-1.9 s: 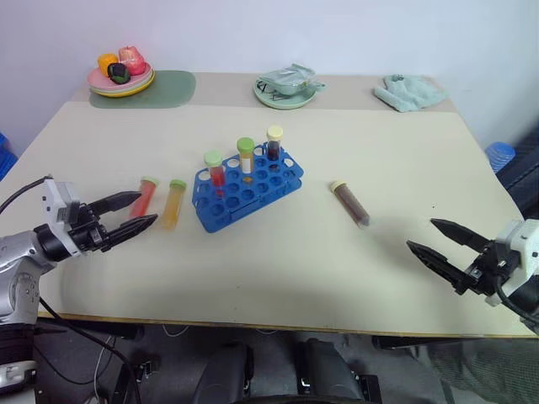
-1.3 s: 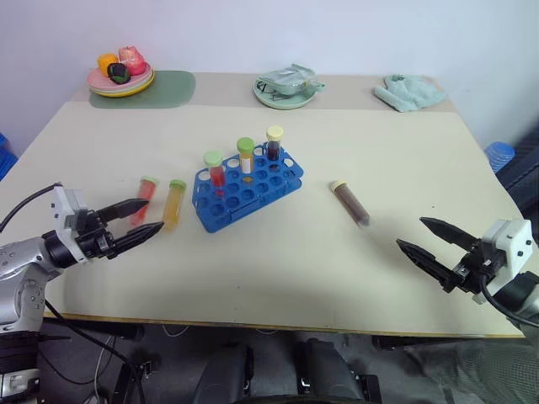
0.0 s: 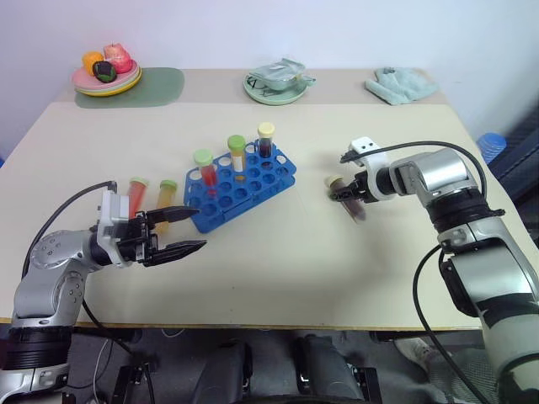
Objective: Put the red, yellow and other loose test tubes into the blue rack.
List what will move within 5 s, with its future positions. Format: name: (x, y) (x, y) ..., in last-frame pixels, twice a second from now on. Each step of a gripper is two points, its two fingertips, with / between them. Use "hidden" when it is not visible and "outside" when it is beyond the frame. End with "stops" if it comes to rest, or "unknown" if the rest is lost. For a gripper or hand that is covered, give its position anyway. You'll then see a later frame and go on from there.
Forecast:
brown test tube with cream cap: (346, 199) (338, 181) (317, 135) (285, 140) (259, 146) (266, 146) (272, 144) (269, 142) (275, 146) (290, 105) (350, 180)
yellow test tube with green cap: (164, 205) (161, 206) (159, 207) (158, 208) (156, 208) (154, 209) (153, 210) (153, 210) (154, 210) (156, 209) (162, 207)
red test tube with light green cap: (134, 202) (130, 203) (128, 204) (125, 205) (124, 206) (122, 207) (120, 207) (120, 207) (121, 207) (123, 206) (130, 203)
left gripper: (200, 210)/(207, 242) (197, 213)/(205, 244) (190, 213)/(201, 242) (173, 212)/(188, 236) (156, 208)/(175, 229) (154, 206)/(173, 228) (152, 205)/(172, 227) (154, 205)/(174, 227) (144, 207)/(164, 231) (162, 198)/(180, 220) (186, 200)/(201, 223)
right gripper: (339, 189)/(329, 196) (328, 167)/(318, 174) (313, 113)/(298, 122) (288, 119)/(269, 124) (267, 125)/(244, 126) (276, 124)/(255, 124) (283, 123)/(262, 122) (280, 121)/(260, 120) (286, 125)/(267, 123) (302, 84)/(277, 85) (345, 160)/(329, 173)

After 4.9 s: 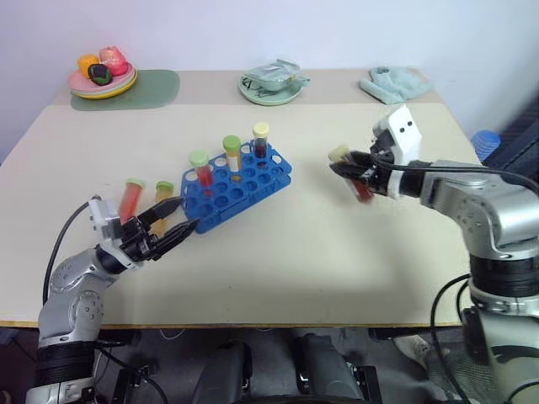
brown test tube with cream cap: (351, 173) (346, 208) (345, 225) (350, 226) (355, 224) (296, 145) (285, 118) (274, 141) (280, 149) (273, 155) (273, 159)
red test tube with light green cap: (130, 203) (131, 203) (134, 201) (135, 201) (136, 201) (129, 205) (125, 205) stops
left gripper: (184, 198)/(200, 219) (195, 210)/(204, 240) (205, 215)/(211, 248) (209, 217)/(216, 250) (208, 222)/(216, 254) (205, 220)/(213, 252) (197, 213)/(207, 244) (175, 204)/(191, 230) (171, 200)/(189, 226) stops
right gripper: (347, 152)/(329, 166) (339, 190)/(326, 200) (338, 208)/(325, 219) (346, 207)/(323, 222) (350, 205)/(338, 215) (298, 125)/(285, 133) (301, 102)/(277, 103) (289, 125)/(267, 126) (293, 134)/(272, 136) (286, 140)/(264, 142) (285, 145)/(265, 148)

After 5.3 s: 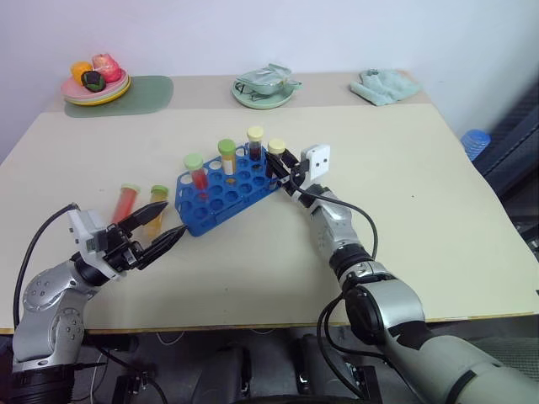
brown test tube with cream cap: (274, 162) (269, 165) (278, 163) (283, 163) (288, 162) (291, 161) (289, 161) stops
yellow test tube with green cap: (156, 210) (152, 211) (161, 208) (163, 206) (161, 204) (160, 202) (161, 202) (161, 202) (159, 194) (168, 152) (214, 112)
red test tube with light green cap: (124, 208) (120, 209) (129, 205) (134, 202) (136, 199) (134, 198) (133, 198) (131, 199) (128, 199) stops
left gripper: (168, 202)/(187, 225) (168, 200)/(186, 224) (154, 196)/(171, 202) (159, 192)/(166, 193) (162, 196)/(172, 200) (157, 193)/(172, 198) (156, 190)/(172, 195) (155, 189)/(172, 192) (153, 182)/(168, 183) (167, 139)/(181, 143) (203, 100)/(228, 103)
right gripper: (285, 148)/(265, 151) (286, 141)/(259, 156) (307, 171)/(294, 205) (318, 198)/(317, 243) (307, 177)/(302, 220) (291, 161)/(282, 205) (286, 161)/(279, 205) (283, 160)/(276, 205) (282, 160)/(275, 204) (286, 157)/(276, 201) (295, 150)/(283, 193)

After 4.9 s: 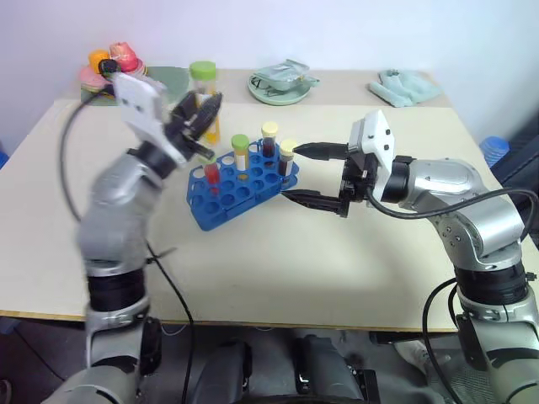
yellow test tube with green cap: (207, 103) (241, 151) (261, 161) (260, 170) (259, 176) stops
red test tube with light green cap: (127, 199) (125, 200) (127, 199) (127, 201) (126, 202) (125, 201) (123, 201) (116, 199) (111, 199) (114, 200) (154, 179)
left gripper: (195, 90)/(221, 93) (234, 138)/(254, 143) (256, 148)/(274, 154) (254, 159)/(274, 163) (251, 158)/(274, 167) (190, 140)/(218, 147) (103, 137)/(132, 130) (105, 163)/(130, 161) (107, 183)/(128, 187) (109, 185)/(126, 187) (149, 162)/(168, 166)
right gripper: (292, 150)/(280, 193) (308, 151)/(293, 193) (317, 152)/(301, 194) (318, 153)/(301, 194) (319, 153)/(301, 193) (313, 154)/(296, 194) (303, 159)/(289, 198) (300, 161)/(287, 202) (297, 162)/(286, 205) (302, 167)/(291, 208) (305, 166)/(292, 206)

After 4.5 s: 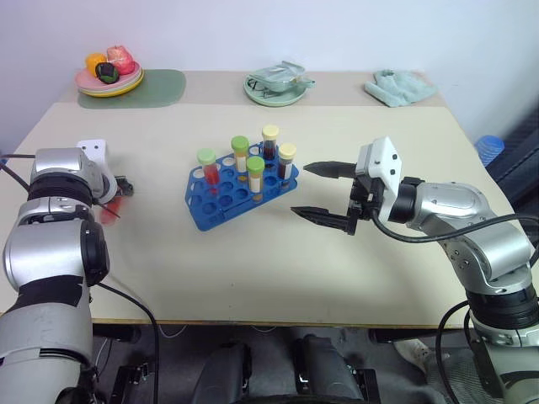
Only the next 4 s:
red test tube with light green cap: (114, 200) (154, 179) (195, 157) (225, 150) (230, 176) (231, 181) (226, 185) (225, 194) (227, 194)
left gripper: (109, 185)/(126, 187) (149, 162)/(168, 166) (189, 139)/(210, 146) (219, 134)/(241, 143) (225, 162)/(246, 170) (225, 169)/(246, 177) (217, 176)/(244, 190) (211, 177)/(240, 199) (188, 193)/(215, 218)
right gripper: (302, 167)/(291, 208) (305, 166)/(292, 206) (308, 164)/(293, 204) (313, 161)/(298, 200) (321, 162)/(305, 201) (323, 162)/(306, 200) (324, 161)/(306, 200) (328, 166)/(309, 204) (343, 193)/(321, 223)

